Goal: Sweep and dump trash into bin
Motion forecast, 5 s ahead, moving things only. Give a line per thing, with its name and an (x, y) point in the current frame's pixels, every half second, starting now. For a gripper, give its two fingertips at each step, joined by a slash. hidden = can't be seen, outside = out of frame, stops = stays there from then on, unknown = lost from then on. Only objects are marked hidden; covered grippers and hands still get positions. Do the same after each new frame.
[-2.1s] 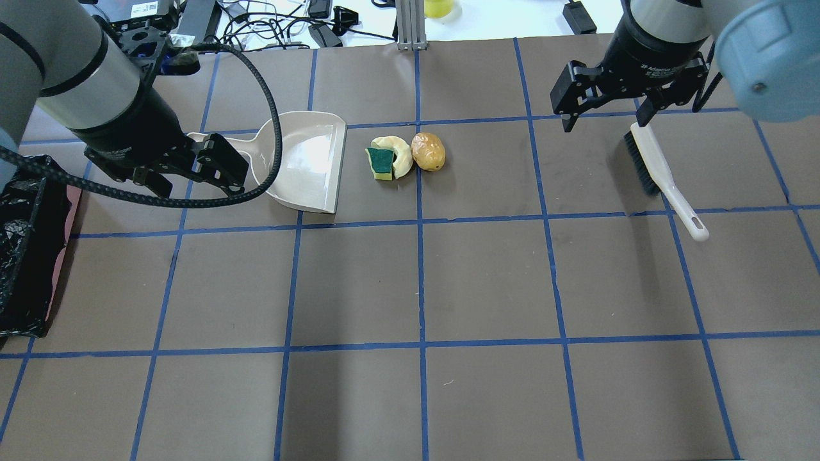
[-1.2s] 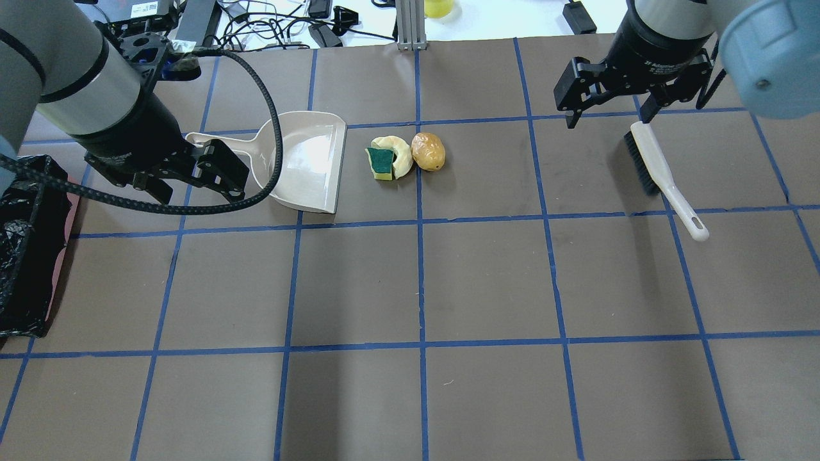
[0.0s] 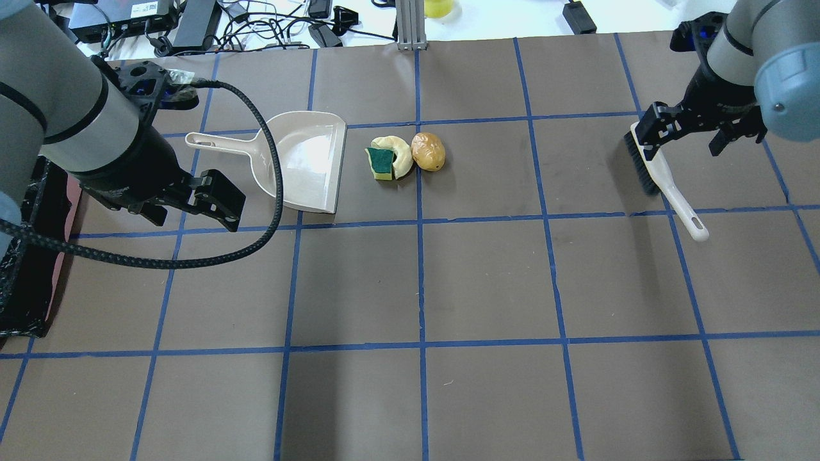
white hand brush with black bristles: (659, 173) (659, 173) (659, 173) (659, 173) (658, 171) (655, 157) (591, 128) (513, 130) (459, 147) (431, 159) (406, 168)
green and yellow sponge: (381, 163) (381, 163) (381, 163) (381, 163) (381, 163) (381, 163) (381, 163) (381, 163) (379, 162) (371, 160) (360, 157)
pale yellow crescent pastry: (395, 155) (395, 155) (395, 155) (395, 155) (395, 155) (395, 155) (395, 155) (395, 155) (392, 155) (384, 153) (373, 152)
robot's left gripper: (169, 219)/(236, 224) (170, 218)/(237, 223) (171, 218)/(237, 223) (168, 213)/(235, 218) (170, 208)/(236, 212) (170, 203)/(233, 214) (136, 194)/(189, 216) (119, 190)/(153, 227) (143, 170)/(149, 218) (159, 153)/(158, 197) (171, 140)/(172, 180)
robot's right gripper: (650, 155)/(711, 151) (705, 184)/(760, 177) (683, 211)/(728, 203) (663, 223)/(704, 213) (679, 223)/(694, 219) (676, 207)/(690, 204) (599, 169)/(615, 167) (517, 176)/(532, 173) (463, 191)/(477, 189) (430, 204)/(444, 203) (417, 210)/(431, 210)

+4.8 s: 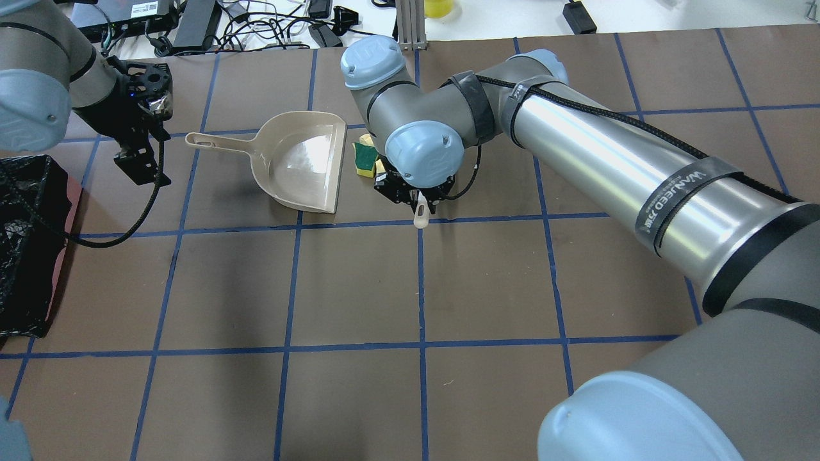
beige dustpan: (290, 158) (290, 158) (273, 158) (260, 158) stops
white hand brush with black bristles: (411, 168) (396, 168) (365, 172) (342, 172) (334, 164) (321, 154) (305, 141) (321, 138) (359, 130) (408, 114) (446, 97)
green and yellow sponge: (365, 159) (348, 154) (322, 149) hidden hidden hidden hidden hidden hidden (306, 141) (306, 141)
pale yellow crescent pastry: (378, 152) (361, 150) hidden hidden hidden hidden hidden hidden hidden (325, 141) (326, 141)
orange-brown potato: hidden hidden hidden hidden hidden hidden (320, 173) (366, 150) hidden hidden (389, 104)
robot's left gripper: (167, 144)/(168, 185) (182, 132)/(184, 169) (191, 115)/(191, 151) (208, 122)/(204, 156) (210, 121)/(206, 155) (204, 127)/(200, 160) (205, 135)/(203, 167) (192, 144)/(190, 175) (193, 147)/(191, 177) (197, 150)/(196, 177) (201, 156)/(200, 173)
robot's right gripper: (420, 210)/(433, 210) (405, 209)/(419, 208) (369, 218)/(382, 218) (337, 215)/(351, 215) (328, 206)/(342, 207) (314, 197)/(328, 198) (285, 178)/(299, 183) (293, 176)/(307, 181) (354, 181)/(368, 182) (407, 163)/(421, 163) (452, 143)/(465, 141)

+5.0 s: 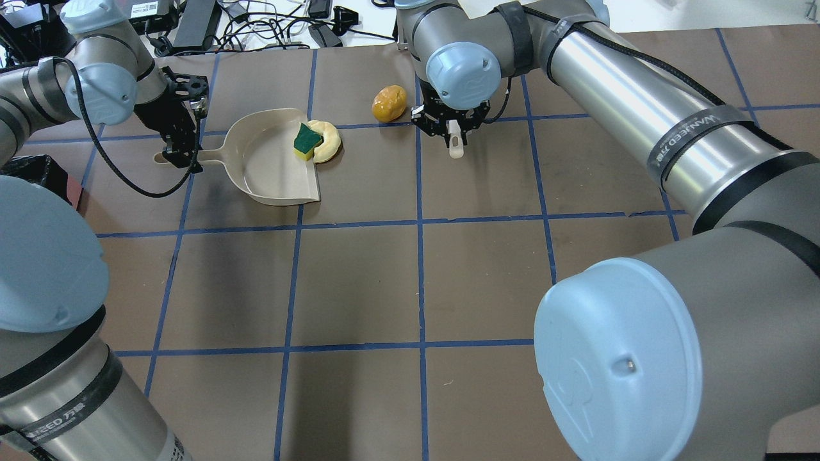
beige dustpan: (260, 158) (266, 157) (270, 156) (274, 156) (275, 156) (275, 156) (275, 156) (275, 156) (275, 155) (273, 147) (234, 137)
white hand brush with black bristles: (446, 97) (443, 90) (433, 90) (408, 103) (369, 123) (336, 133) (306, 138) (311, 137) (371, 112) (521, 106) (623, 122)
green and yellow sponge: (306, 141) (314, 142) (319, 142) (321, 142) (319, 145) (292, 155) hidden (273, 169) (274, 167) (272, 158) (232, 150)
pale yellow crescent pastry: (325, 141) (332, 142) (337, 142) (339, 143) (337, 145) (313, 155) hidden (302, 165) (302, 164) (300, 154) (259, 145)
orange-brown potato: (389, 104) (389, 104) (389, 104) (385, 106) (356, 119) hidden hidden hidden (305, 124) (301, 113) (260, 101)
robot's left gripper: (201, 156)/(200, 173) (208, 157)/(207, 168) (215, 156)/(214, 167) (218, 156)/(217, 168) (220, 157)/(218, 168) (220, 156)/(219, 167) (220, 156)/(219, 167) (220, 156)/(219, 167) (220, 155)/(219, 167) (218, 150)/(218, 162) (177, 143)/(176, 155)
robot's right gripper: (451, 144)/(464, 142) (465, 131)/(477, 126) (457, 128)/(468, 123) (429, 143)/(441, 137) (383, 166)/(395, 162) (339, 174)/(353, 174) (289, 180)/(302, 184) (268, 176)/(281, 182) (349, 161)/(363, 164) (510, 159)/(526, 160) (634, 164)/(650, 164)

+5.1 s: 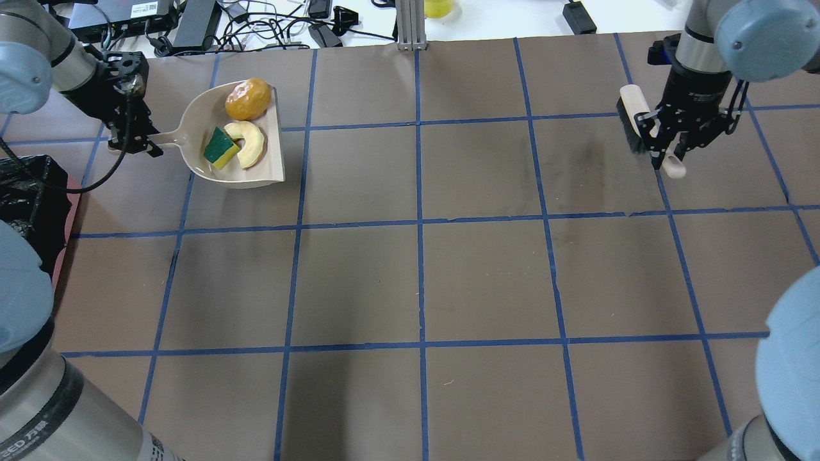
beige dustpan: (223, 134) (153, 151) (83, 168) (13, 185) (5, 192) (1, 201) hidden hidden hidden hidden hidden
white hand brush with black bristles: (644, 125) (649, 135) (653, 144) (657, 153) (661, 156) (661, 158) (661, 160) (659, 162) (658, 169) stops
pale yellow crescent pastry: (247, 143) (168, 162) (88, 181) (9, 200) hidden hidden hidden hidden hidden hidden hidden
orange-brown potato: (249, 99) (173, 113) (97, 128) (21, 143) hidden hidden hidden hidden hidden hidden (1, 252)
robot's left gripper: (163, 144)/(162, 156) (95, 151)/(91, 165) (17, 174)/(11, 189) outside outside outside outside outside outside outside outside
robot's right gripper: (654, 166)/(670, 165) (685, 178)/(700, 176) (671, 195)/(686, 194) (672, 199)/(687, 198) (679, 200)/(693, 200) (676, 204)/(690, 203) (678, 205)/(692, 205) (677, 206)/(691, 205) (668, 203)/(703, 201) (675, 195)/(714, 193) (704, 154)/(754, 151)

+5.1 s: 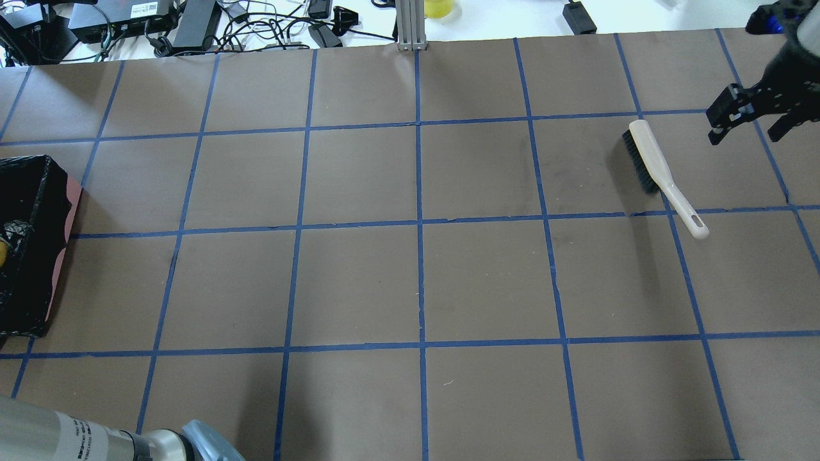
robot's right gripper: (713, 139)/(769, 137) (668, 113)/(734, 114) (616, 102)/(686, 102) (608, 111)/(680, 109) (606, 113)/(678, 111) (608, 111)/(681, 109) (596, 112)/(667, 111) stops

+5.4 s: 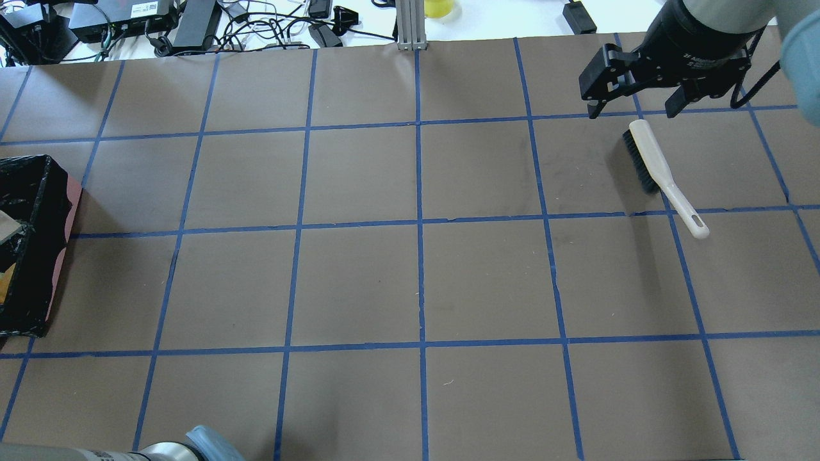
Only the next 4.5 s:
beige dustpan: (4, 227) (19, 221) (59, 209) (133, 192) (200, 178) (220, 176) (239, 174) (250, 169) (261, 162) (266, 159)
robot's left gripper: outside outside outside (51, 171)/(45, 188) (134, 177)/(131, 193) (168, 180)/(168, 194) (176, 179)/(176, 193) (183, 171)/(182, 185) (202, 155)/(200, 168) (214, 155)/(212, 168)

